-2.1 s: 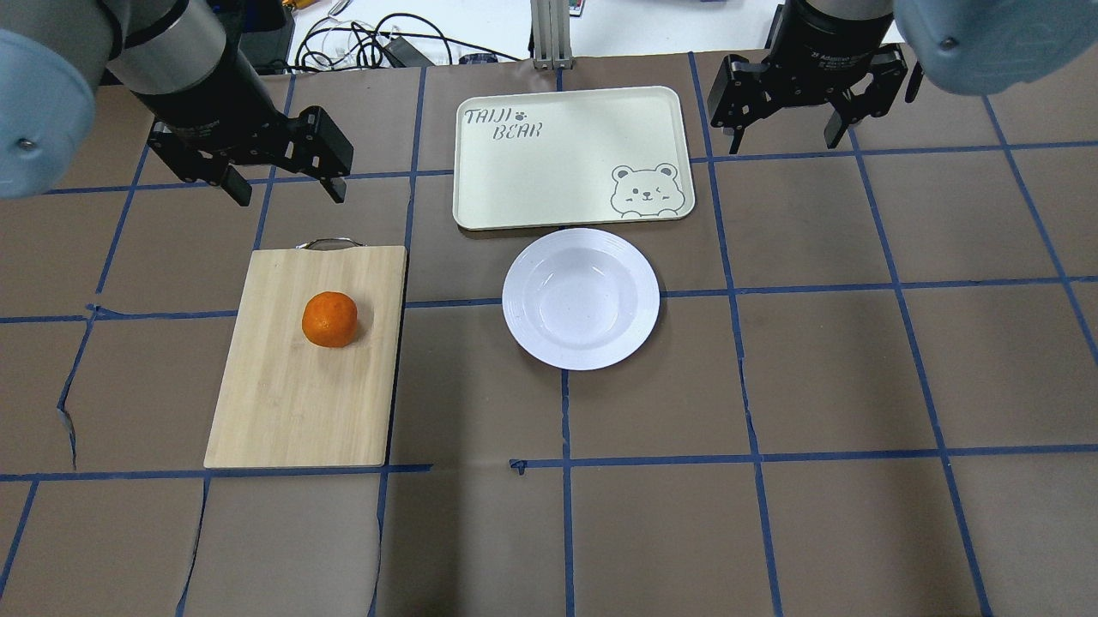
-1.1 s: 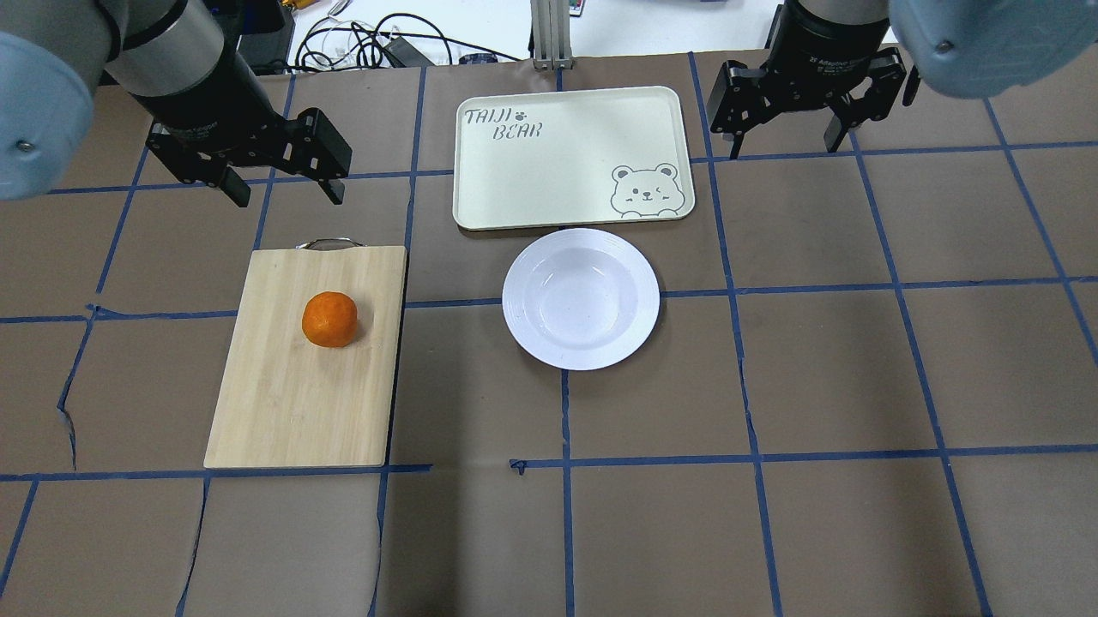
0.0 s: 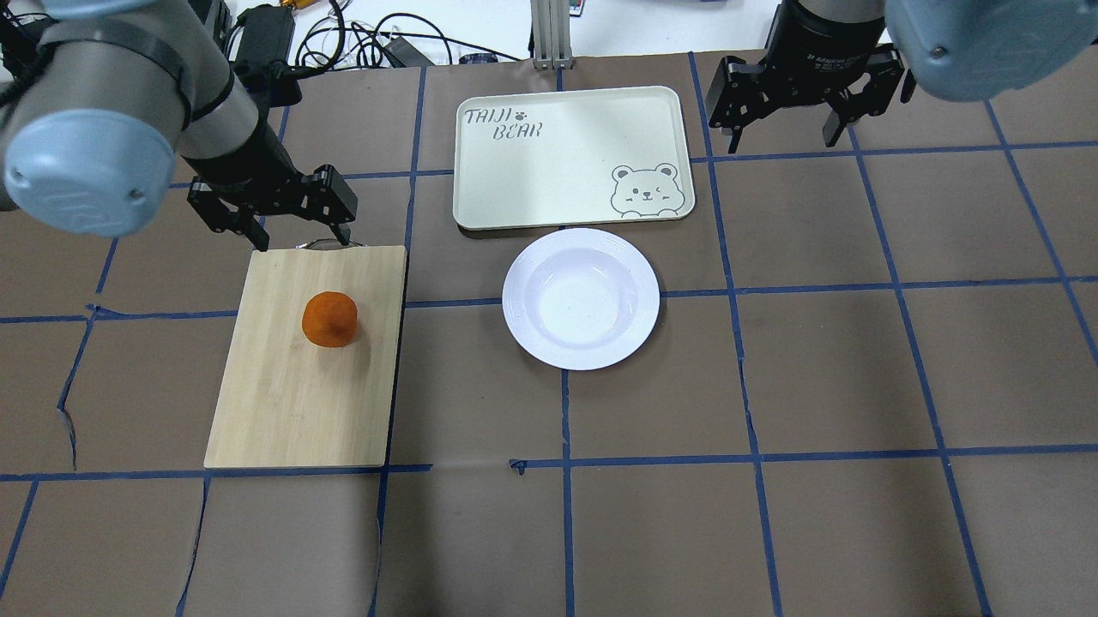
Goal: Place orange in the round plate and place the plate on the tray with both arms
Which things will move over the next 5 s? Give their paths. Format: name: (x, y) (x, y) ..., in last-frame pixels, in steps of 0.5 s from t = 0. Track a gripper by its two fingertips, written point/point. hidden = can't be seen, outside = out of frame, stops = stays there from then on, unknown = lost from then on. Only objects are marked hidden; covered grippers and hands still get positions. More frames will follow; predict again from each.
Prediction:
orange: (329, 319) (329, 319) (330, 318) (355, 307) (453, 275) (542, 272) (574, 292) (582, 290) stops
robot's left gripper: (269, 246)/(343, 240) (283, 291)/(348, 288) (300, 328)/(360, 327) (310, 315)/(357, 317) (407, 278)/(456, 270) (530, 285)/(576, 271) (551, 302)/(599, 289) (511, 261)/(574, 248) (422, 215)/(500, 204) (350, 206)/(440, 197) (333, 185)/(421, 176)
robot's right gripper: (731, 148)/(819, 143) (730, 149)/(818, 143) (730, 150)/(817, 145) (730, 150)/(817, 145) (728, 151)/(815, 146) (727, 152)/(814, 147) (729, 151)/(816, 146) (709, 152)/(792, 151) (673, 182)/(740, 191) (654, 232)/(707, 243) (635, 281)/(677, 285)

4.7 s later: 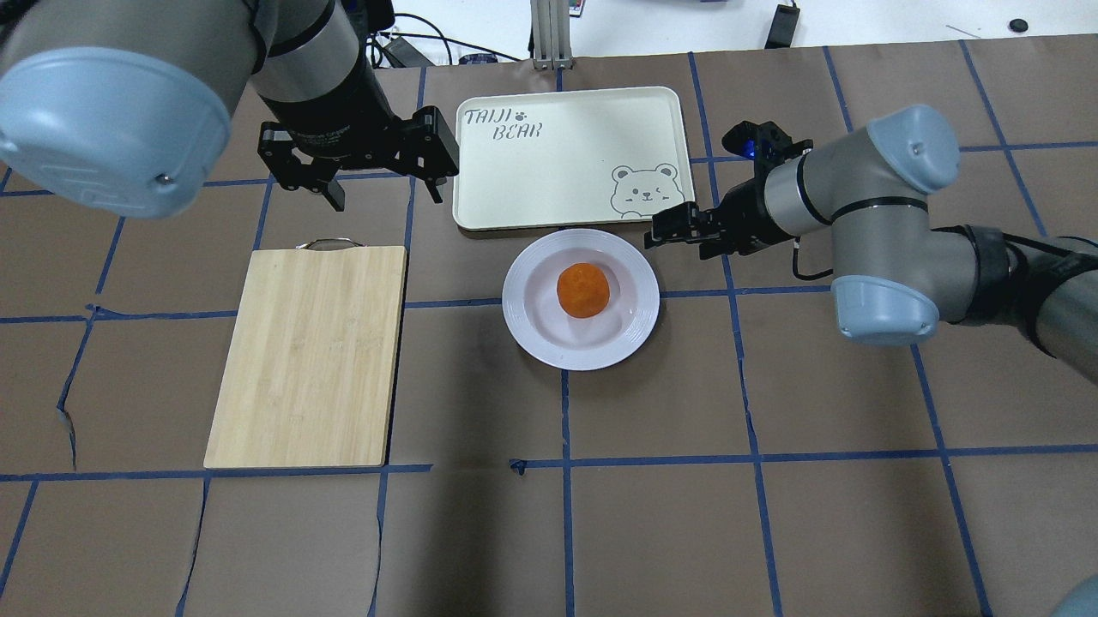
orange: (583, 290) (583, 290) (583, 290) (583, 290) (580, 290) (558, 291) (540, 290) (535, 288) (530, 271) (525, 212) (534, 142)
white round plate: (580, 298) (580, 298) (580, 298) (580, 298) (579, 298) (575, 296) (570, 294) (567, 291) (563, 271) (560, 214) (566, 145)
robot's left gripper: (342, 197)/(431, 188) (331, 186)/(419, 176) (322, 198)/(412, 189) stops
robot's right gripper: (642, 250)/(691, 259) (635, 291)/(674, 293) (626, 298)/(661, 304) (620, 301)/(654, 314) (608, 303)/(643, 322) (599, 304)/(629, 322) (604, 309)/(617, 317) (606, 310)/(613, 315) (608, 296)/(612, 299) (602, 240)/(605, 244) (605, 153)/(608, 157)

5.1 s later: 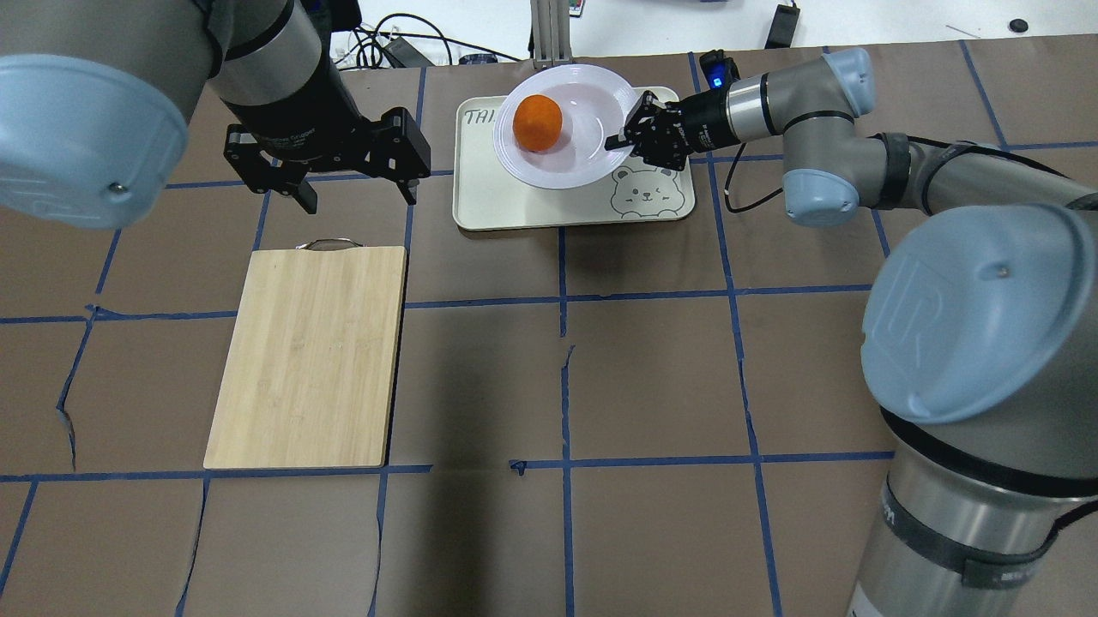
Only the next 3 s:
orange: (537, 123) (540, 123) (542, 141) (565, 145) stops
robot's right gripper: (606, 146)/(608, 150) (606, 146)/(608, 150) (604, 154)/(613, 168) (629, 125)/(656, 158) (686, 109)/(731, 142) (743, 111)/(815, 126) (746, 129)/(834, 127)

